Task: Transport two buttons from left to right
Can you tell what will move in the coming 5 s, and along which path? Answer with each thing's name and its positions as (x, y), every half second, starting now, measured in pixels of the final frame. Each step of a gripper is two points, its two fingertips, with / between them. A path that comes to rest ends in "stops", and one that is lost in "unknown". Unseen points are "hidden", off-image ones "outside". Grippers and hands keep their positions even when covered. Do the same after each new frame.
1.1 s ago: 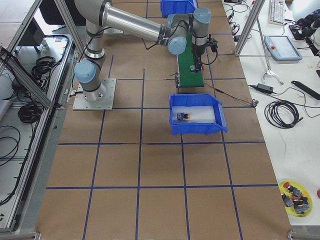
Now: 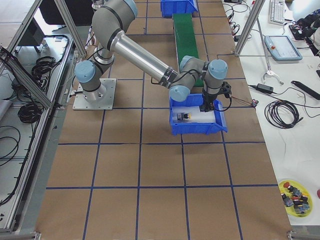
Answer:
red-capped push button: (206, 107) (204, 113) (203, 116) stops
robot's right gripper: (205, 105)/(206, 111) (203, 113)/(205, 119) (202, 114)/(203, 120) (204, 109)/(208, 122) (208, 96)/(214, 109) (203, 68)/(208, 80) (187, 40)/(189, 51) (177, 33)/(177, 44) (176, 32)/(176, 42) (175, 30)/(175, 40) (175, 30)/(175, 40)

